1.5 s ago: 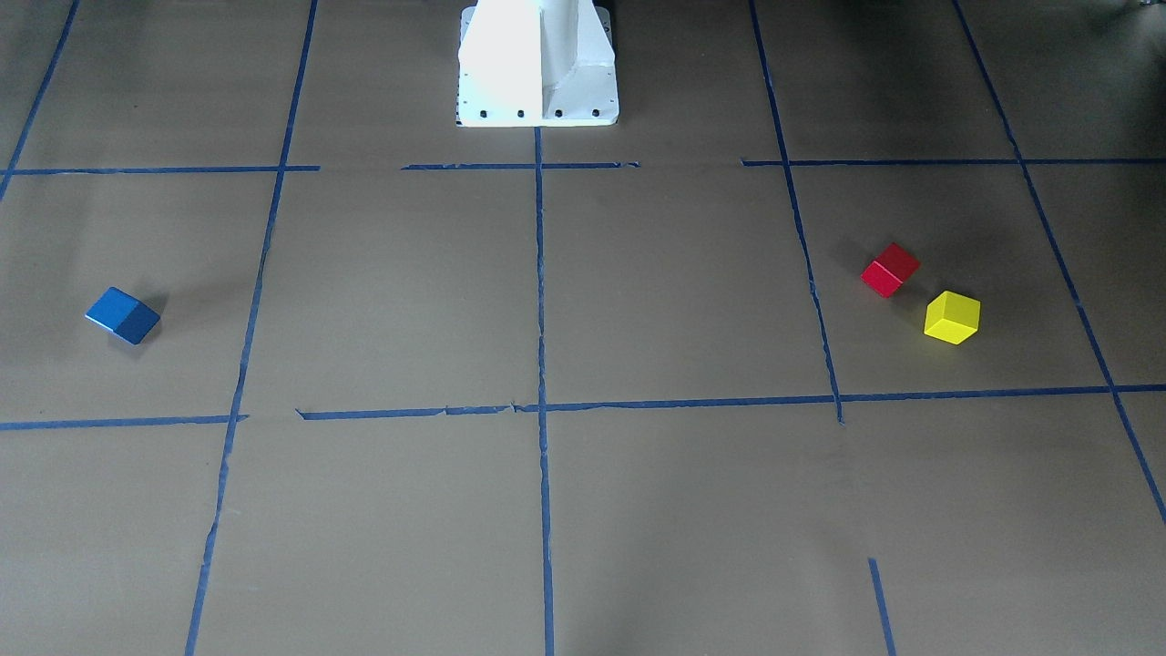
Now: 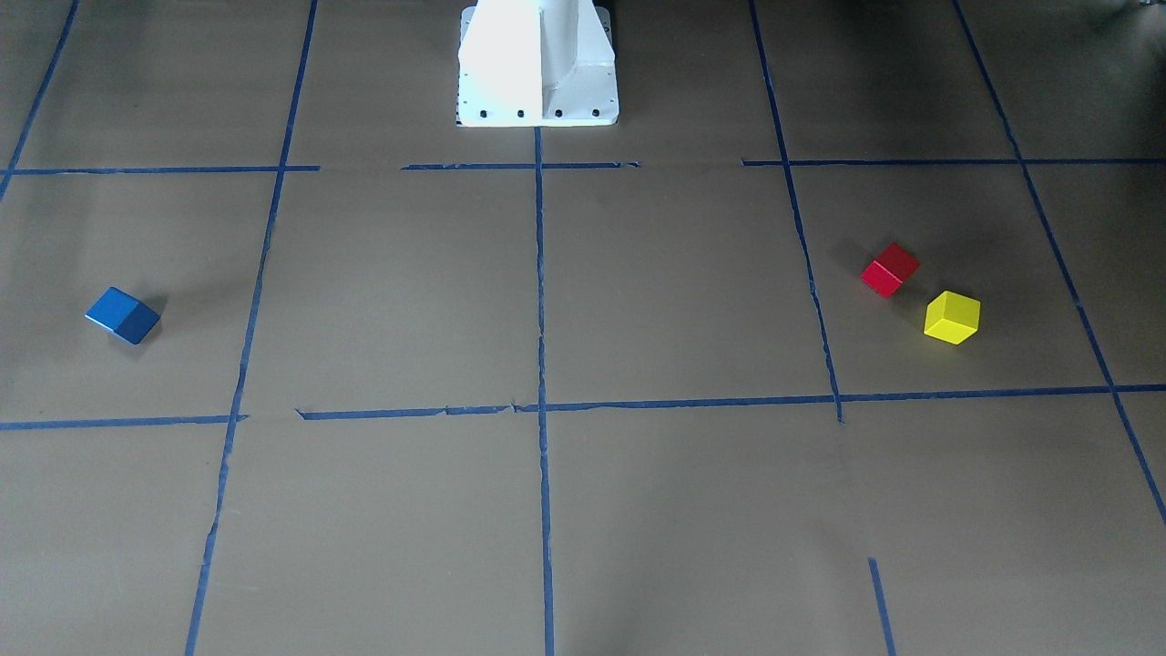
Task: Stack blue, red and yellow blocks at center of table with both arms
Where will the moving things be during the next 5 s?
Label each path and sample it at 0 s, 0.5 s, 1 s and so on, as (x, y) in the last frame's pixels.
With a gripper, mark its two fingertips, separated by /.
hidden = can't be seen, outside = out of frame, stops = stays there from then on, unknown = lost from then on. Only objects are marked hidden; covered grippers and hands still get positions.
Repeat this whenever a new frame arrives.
blue block: (122, 315) (122, 315) (122, 315) (122, 315) (136, 315) (157, 314) (179, 313) (363, 294) (495, 280) (520, 278) (533, 274)
robot's right gripper: outside outside (80, 281)/(18, 274) (129, 300)/(69, 288) (146, 317)/(87, 304) (142, 318)/(97, 307) (197, 313)/(163, 308) (404, 282)/(368, 282) (526, 280)/(490, 278) (544, 276)/(509, 274) (550, 272)/(515, 270)

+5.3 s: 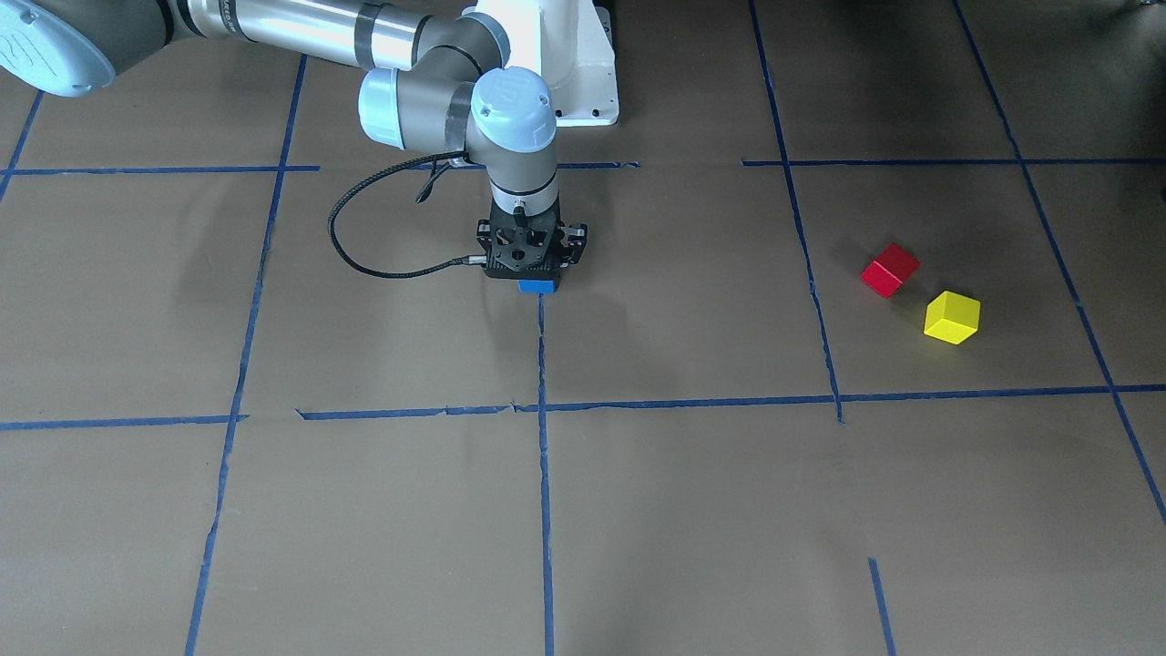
red block: (889, 270) (889, 270) (889, 270) (889, 270) (889, 270) (889, 270) (889, 270) (889, 270) (826, 264) (732, 256) (638, 248)
robot's left gripper: outside/(1156, 206) outside/(1145, 207) (1105, 241)/(1049, 231) (1002, 241)/(956, 251) (929, 230)/(893, 257) (909, 238)/(874, 268) (901, 249)/(866, 280) (893, 256)/(861, 285) (877, 270)/(855, 288) (781, 271)/(753, 280) (650, 248)/(613, 248)
robot's right gripper: (556, 267)/(519, 266) (576, 254)/(515, 260) (517, 232)/(450, 242) (441, 225)/(373, 233) (438, 227)/(370, 235) (440, 224)/(372, 232) (440, 223)/(372, 231) (439, 220)/(371, 228) (438, 218)/(369, 226) (396, 203)/(327, 212) (343, 215)/(272, 219)

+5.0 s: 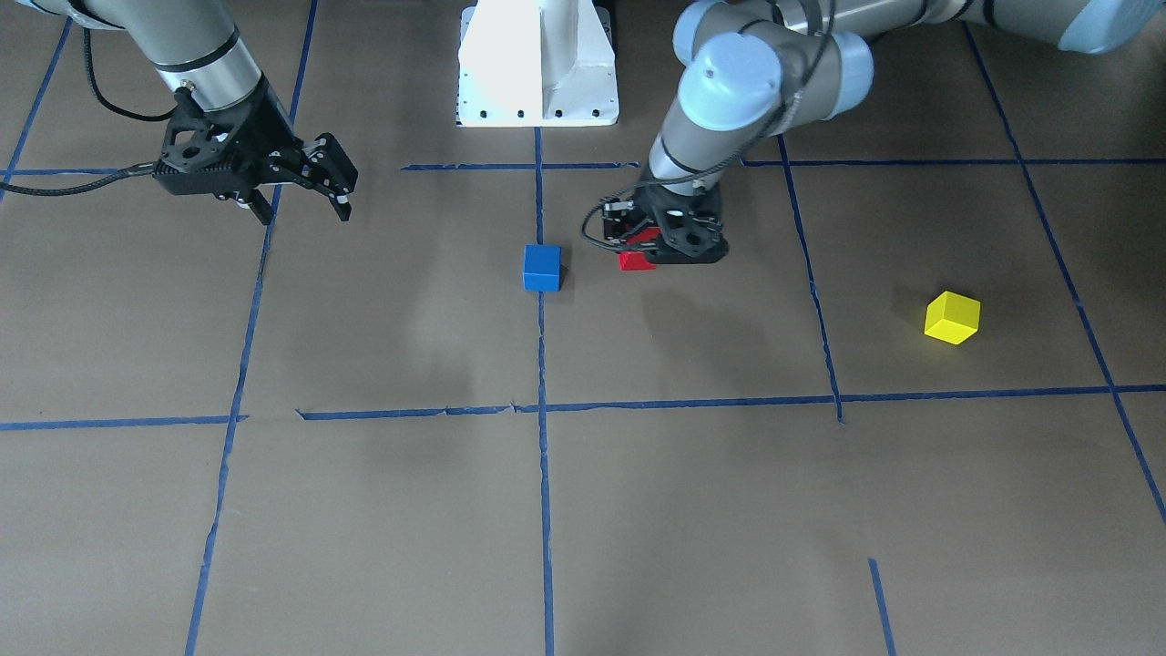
red block: (638, 248) (574, 257) (560, 250) (547, 246) stops
robot's left gripper: (650, 248)/(613, 248) (584, 259)/(546, 257) (568, 251)/(530, 249) (557, 245)/(520, 243) (553, 250)/(516, 248) (555, 252)/(517, 250) (560, 247)/(505, 244) (576, 229)/(508, 224) (717, 235)/(645, 222) (896, 274)/(826, 250) (959, 313)/(896, 286)
robot's right gripper: (343, 215)/(272, 219) (303, 220)/(229, 224) (305, 220)/(231, 225) (306, 220)/(232, 224) (306, 220)/(232, 224) (306, 220)/(233, 224) (307, 220)/(234, 224) (304, 221)/(231, 225) (277, 222)/(203, 226) (199, 217)/(122, 224) (167, 215)/(88, 223)

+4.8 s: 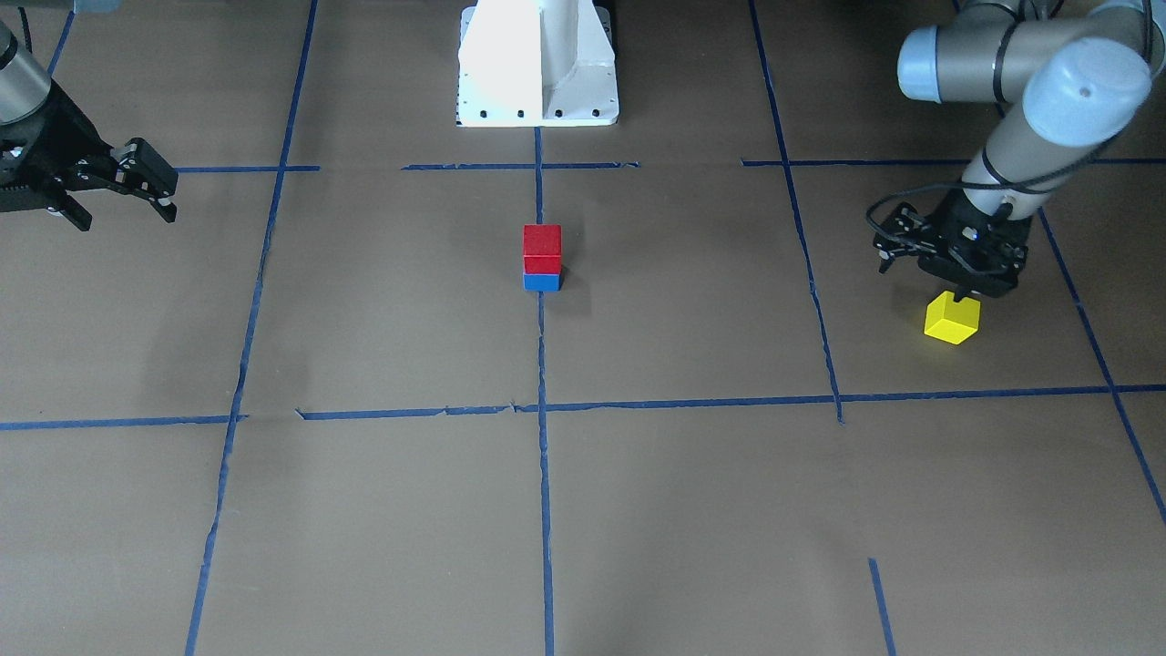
yellow block: (951, 317) (951, 317) (951, 317) (951, 317) (951, 317) (951, 317) (870, 302) (771, 272) (649, 227) (554, 208) (549, 217)
robot's left gripper: (948, 304)/(883, 277) (968, 313)/(907, 288) (983, 310)/(922, 291) (983, 315)/(923, 297) (976, 328)/(917, 311) (960, 332)/(921, 320) (930, 334)/(892, 325) (761, 268)/(721, 266) (615, 206)/(574, 207) (558, 215)/(517, 217) (558, 226)/(517, 228)
robot's right gripper: (169, 216)/(90, 224) (167, 212)/(88, 221) (168, 212)/(89, 220) (168, 213)/(89, 222) (168, 213)/(89, 222) (170, 213)/(91, 222) (164, 212)/(86, 222) (106, 224)/(25, 237) (81, 234)/outside stops

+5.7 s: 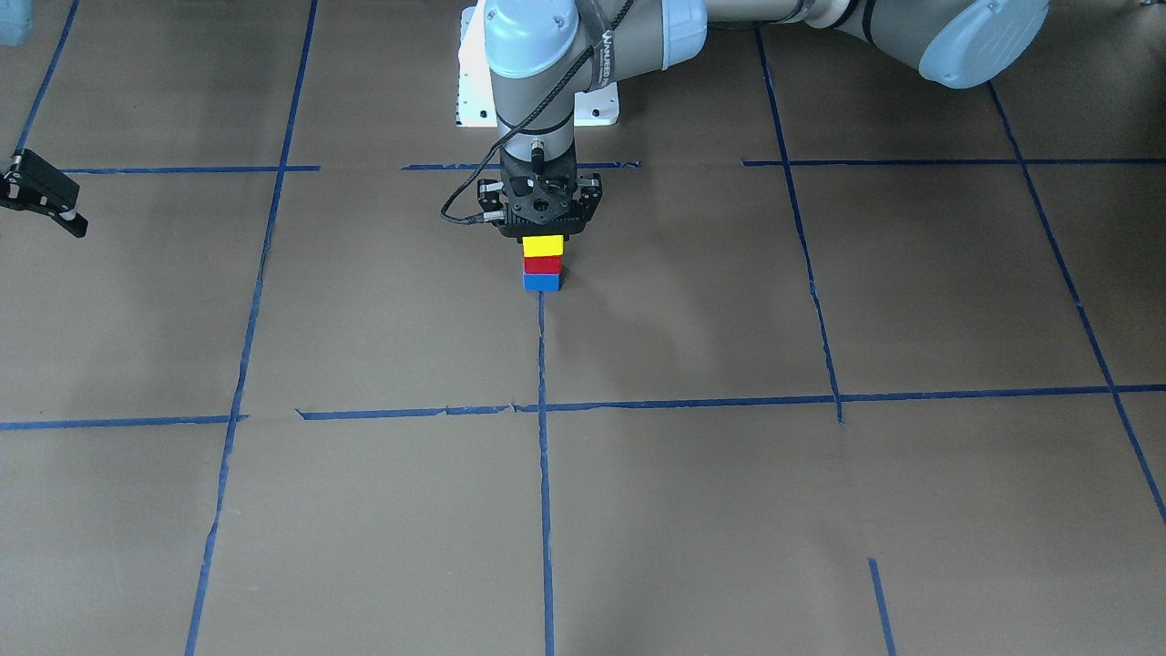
robot's left gripper: (557, 235)/(517, 237) (561, 234)/(507, 235) (568, 219)/(498, 218) (680, 193)/(609, 186) (881, 201)/(809, 185) (1089, 206)/(1013, 184) outside/(1106, 183) outside/(1130, 177) outside/(1156, 186) outside/(1154, 188) outside/(1145, 199)
robot's right gripper: (81, 230)/(1, 243) (81, 230)/(1, 243) (82, 231)/(1, 244) (75, 232)/outside outside outside outside outside outside outside outside

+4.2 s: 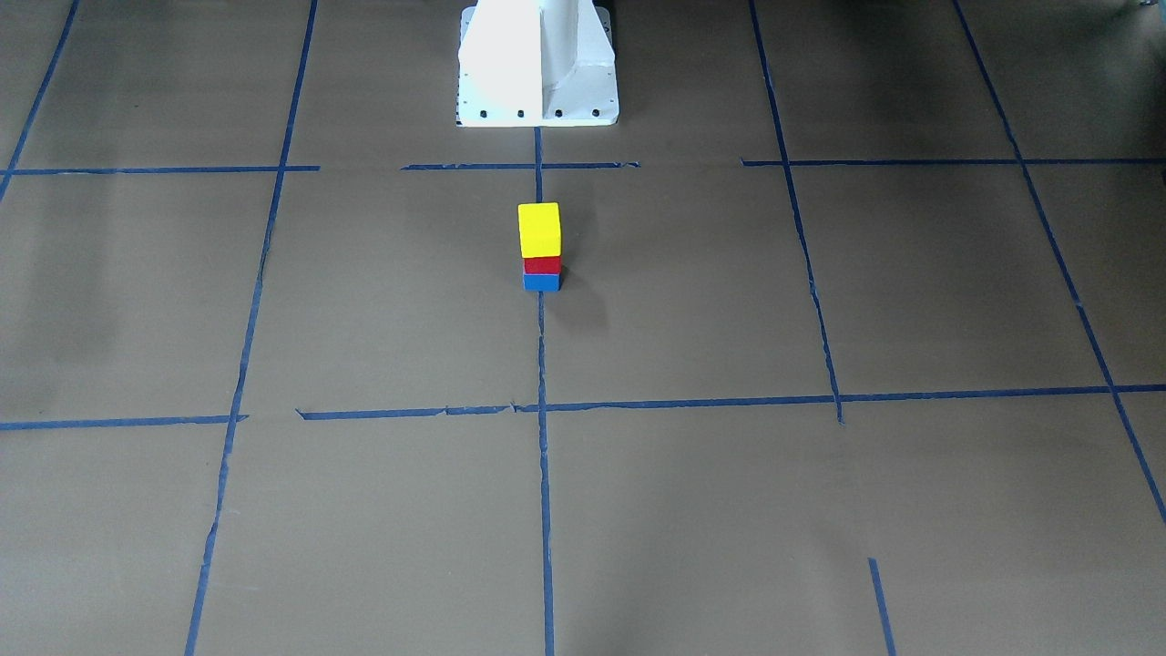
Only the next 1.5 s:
robot's left gripper: outside/(1156, 188) outside/(1154, 191) outside/(1141, 204) outside/(1145, 217)

